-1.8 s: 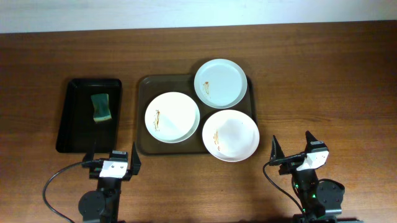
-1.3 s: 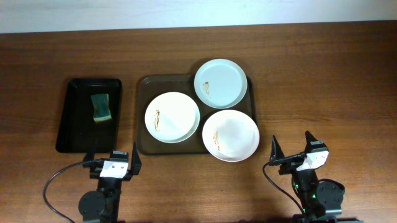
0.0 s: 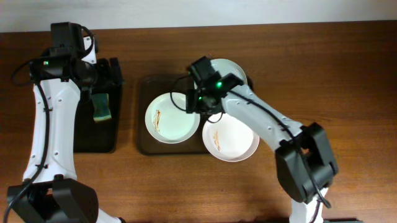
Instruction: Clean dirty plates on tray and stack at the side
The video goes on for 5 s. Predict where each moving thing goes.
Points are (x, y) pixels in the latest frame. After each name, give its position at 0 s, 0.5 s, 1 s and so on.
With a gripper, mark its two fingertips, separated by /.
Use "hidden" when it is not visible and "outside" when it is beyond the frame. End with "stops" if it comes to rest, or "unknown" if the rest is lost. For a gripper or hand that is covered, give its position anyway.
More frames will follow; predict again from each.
white plate: (172, 117) (167, 118) (163, 115) (163, 115) (163, 115) (163, 115) (163, 114) (163, 114) (163, 114) (164, 111) (162, 116)
green and yellow sponge: (101, 108) (101, 108) (101, 108) (101, 109) (100, 111) (104, 110) (116, 109) (145, 109) (154, 119) (163, 113) (148, 113)
robot's left gripper: (89, 82)/(121, 74) (89, 98)/(120, 89) (91, 105)/(110, 98) (102, 108)/(110, 105) (97, 111)/(110, 108) (98, 111)/(105, 109) (115, 92)/(115, 92) (151, 108)/(151, 108) (146, 120)/(146, 120) (165, 111)/(165, 111) (151, 112)/(151, 112)
robot's right gripper: (188, 106)/(202, 106) (192, 115)/(196, 115) (188, 117)/(189, 117) stops

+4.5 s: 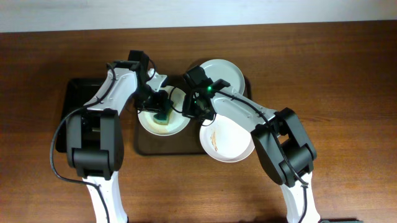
white plate: (164, 111) (162, 116) (162, 114) (177, 96) (185, 83) (237, 95) (299, 103) stops
pale pink plate: (228, 136) (228, 136) (228, 136) (228, 136) (228, 136) (228, 136) (228, 136) (228, 136) (211, 134) (182, 130) (171, 128)
green and yellow sponge: (163, 113) (148, 113) (151, 89) (127, 81) (126, 81) (126, 81) (126, 81) (127, 81) (133, 79) (133, 81) (134, 87)
robot's left gripper: (165, 111)/(165, 111) (151, 112)/(151, 112) (153, 89)/(153, 89) (126, 79)/(126, 79) (125, 79)/(125, 79) (125, 80)/(125, 80) (125, 79)/(125, 79) (126, 79)/(126, 79) (133, 78)/(133, 78) (132, 77)/(132, 77) (134, 85)/(134, 85)
robot's right gripper: (190, 115)/(190, 115) (188, 116)/(188, 116) (188, 116)/(188, 116) (202, 92)/(202, 92) (194, 77)/(194, 77) (292, 74)/(293, 75) (315, 117)/(325, 124) (247, 128)/(259, 133) (254, 143)/(254, 143) (200, 128)/(200, 128) (193, 121)/(198, 123)

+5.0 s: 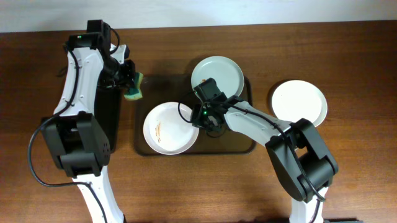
pale pink plate: (171, 128) (169, 116) (169, 115) (166, 116) (175, 109) (188, 106) (201, 103) (207, 92) (225, 88) (259, 96) (293, 103)
green and yellow sponge: (134, 87) (157, 108) (173, 115) (155, 115) (165, 106) (157, 90) (150, 75) (149, 76) stops
robot's left gripper: (134, 85)/(134, 85) (158, 105)/(158, 105) (174, 113)/(174, 113) (157, 123)/(157, 123) (162, 97)/(162, 97) (170, 109)/(170, 109) (150, 73)/(150, 73) (149, 75)/(149, 75) stops
robot's right gripper: (193, 121)/(198, 123) (194, 123)/(195, 123) (194, 122)/(195, 122) (192, 123)/(193, 123) (193, 121)/(193, 121) (192, 123)/(193, 123) (226, 100)/(227, 100) (228, 83)/(229, 83) (250, 88)/(250, 88) (327, 102)/(327, 102) (253, 72)/(265, 78)

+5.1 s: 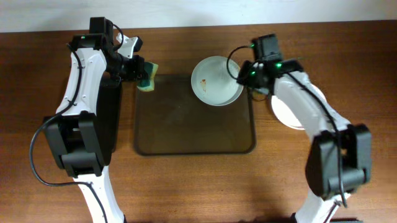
pale blue plate: (217, 81) (207, 103) (200, 121) (199, 118) (191, 107) (183, 99) (182, 101) (179, 102) (175, 111) (185, 100) (210, 94)
green and yellow sponge: (147, 77) (147, 77) (147, 77) (147, 77) (147, 79) (156, 88) (178, 104) (176, 95) (163, 111) (178, 98) (167, 87)
robot's left gripper: (147, 76)/(147, 76) (147, 76)/(147, 76) (147, 76)/(147, 76) (147, 76)/(147, 76) (147, 76)/(147, 76) (158, 83)/(158, 83) (185, 104)/(185, 104) (180, 86)/(180, 86) (164, 116)/(164, 116) (180, 89)/(180, 89) (165, 82)/(165, 82)
robot's right gripper: (240, 77)/(251, 82) (235, 117)/(236, 117) (214, 98)/(224, 94) (222, 115)/(223, 115) (211, 107)/(213, 107) (206, 108)/(206, 108) (205, 108)/(205, 108) (204, 108)/(204, 108) (200, 111)/(200, 111) (204, 108)/(204, 108) (230, 93)/(231, 93)

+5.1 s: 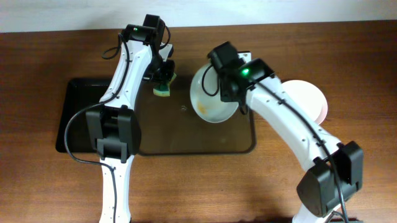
pale blue plate: (215, 92) (231, 69) (273, 81) (293, 94) (297, 103) stops
green and yellow sponge: (164, 85) (164, 84) (164, 85) (132, 79) (101, 85) (102, 114) stops
robot's left gripper: (165, 81)/(165, 81) (166, 81)/(166, 81) (165, 82)/(165, 82) (163, 84)/(163, 84) (98, 104)/(98, 104) (84, 88)/(112, 81) (66, 74)/(101, 65) (66, 74)/(101, 66) (66, 74)/(101, 65) (59, 54)/(95, 45) (68, 112)/(104, 105)
robot's right gripper: (241, 90)/(241, 90) (246, 71)/(246, 71) (275, 88)/(275, 88) (319, 116)/(322, 119) (304, 100)/(325, 116) (308, 82)/(334, 97) (338, 104)/(379, 121) (292, 124)/(326, 123) (280, 134)/(311, 133) stops

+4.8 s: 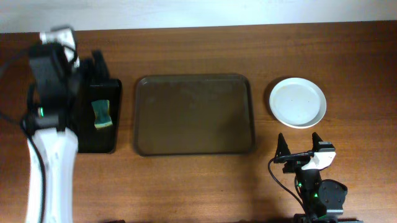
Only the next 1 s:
robot's left gripper: (62, 63)/(98, 54) (85, 146)/(120, 141) (87, 143)/(123, 142)

